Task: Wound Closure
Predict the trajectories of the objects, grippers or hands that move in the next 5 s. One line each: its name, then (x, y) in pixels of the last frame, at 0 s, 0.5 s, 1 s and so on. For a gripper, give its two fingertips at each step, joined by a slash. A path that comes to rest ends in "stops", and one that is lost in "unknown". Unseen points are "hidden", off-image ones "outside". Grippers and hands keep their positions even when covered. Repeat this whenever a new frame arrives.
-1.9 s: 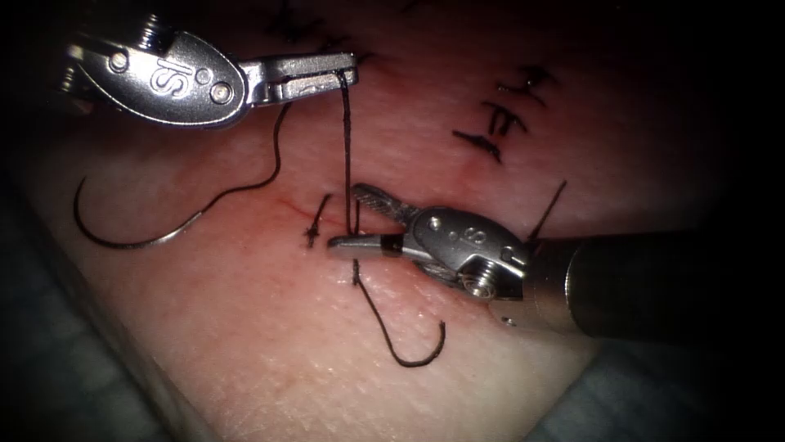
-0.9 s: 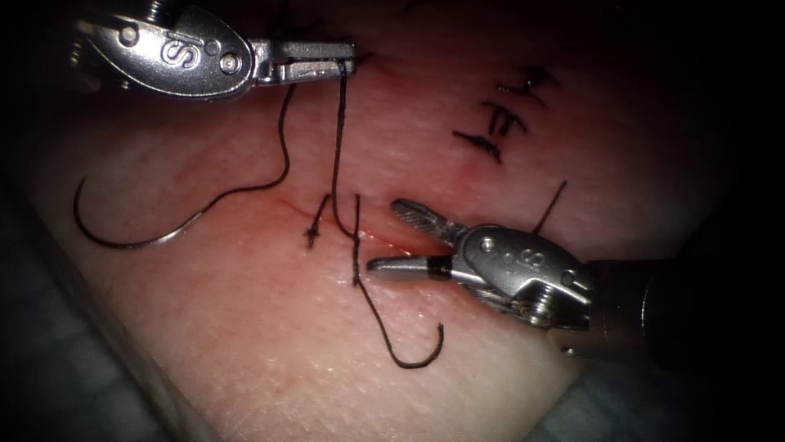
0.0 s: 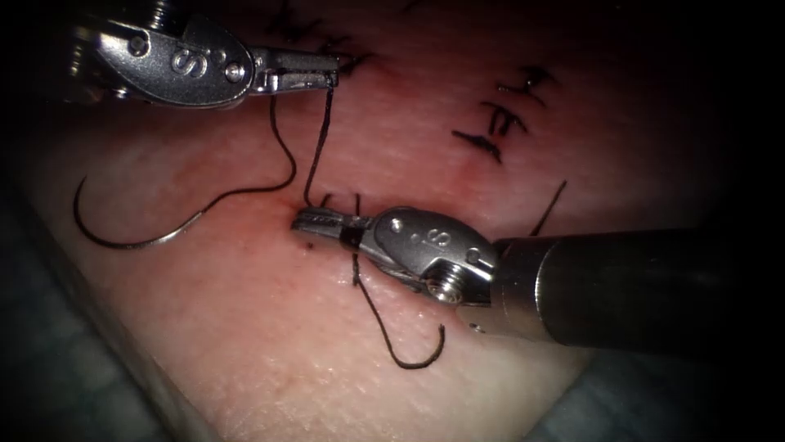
black suture thread: (328, 222) (329, 225) (334, 242) (339, 248) (339, 241) (341, 235) (344, 233) (346, 235) (346, 239) (348, 244) (352, 247)
left gripper: (339, 63)/(337, 80) (343, 68)/(342, 85) (304, 118)/(303, 136) (307, 203)/(308, 219) (324, 221)/(325, 235) (345, 220)/(346, 232) (352, 208)/(353, 221) (352, 205)/(353, 217) (358, 203)/(359, 217) (358, 208)/(360, 221) (358, 214)/(360, 226)
right gripper: (298, 214)/(293, 226) (253, 203)/(248, 216) (307, 160)/(300, 169) (319, 144)/(313, 155) (339, 147)/(335, 159) (347, 159)/(346, 172) (350, 177)/(352, 189) (359, 202)/(363, 212) (366, 241)/(374, 250) (384, 271)/(400, 282) (388, 270)/(437, 303)

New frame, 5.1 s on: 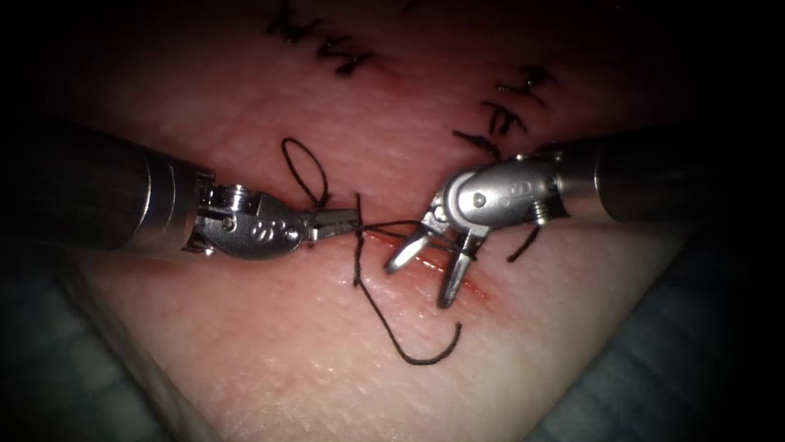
black suture thread: (353, 248) (356, 248) (358, 253) (361, 257) (362, 260) (359, 263) (356, 266) (355, 264) (349, 254) (338, 242) (317, 242)
left gripper: (358, 215)/(361, 227) (369, 214)/(369, 227) (374, 223)/(374, 237) (382, 225)/(382, 240) (385, 227)/(385, 242) (380, 233)/(380, 248) (373, 233)/(373, 248) (370, 232)/(370, 247) (363, 236)/(363, 250) (331, 252)/(331, 265) (307, 299)/(307, 312)
right gripper: (389, 270)/(444, 307) (397, 276)/(453, 313) (407, 295)/(464, 329) (414, 317)/(471, 346) (416, 334)/(473, 361) (407, 347)/(464, 376) (430, 374)/(444, 384) (429, 366)/(442, 373) (426, 335)/(436, 343) (413, 300)/(422, 306) (390, 239)/(398, 245)

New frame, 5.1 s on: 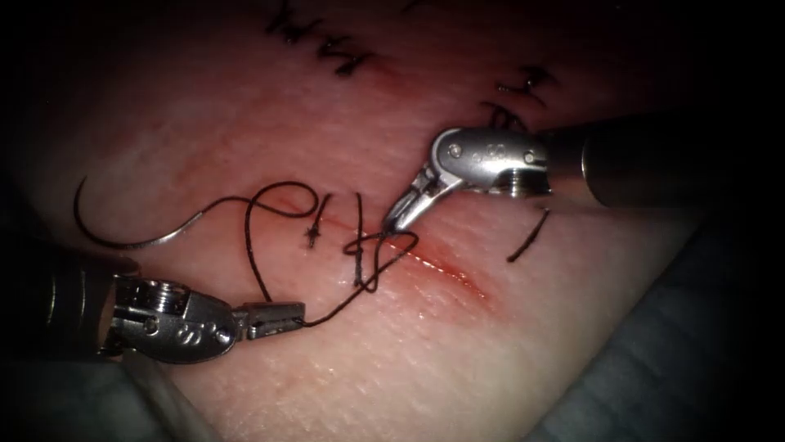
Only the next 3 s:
black suture thread: (313, 243) (309, 244) (304, 244) (300, 250) (299, 280) stops
left gripper: (303, 309)/(303, 323) (300, 323)/(300, 337) (299, 338)/(299, 353) (279, 374)/(278, 387) (196, 437)/(195, 440) outside outside
right gripper: (385, 226)/(392, 232) (367, 190)/(373, 199) (351, 147)/(356, 159) (345, 118)/(347, 128) (355, 118)/(356, 127) (357, 111)/(358, 120) (362, 108)/(363, 117)

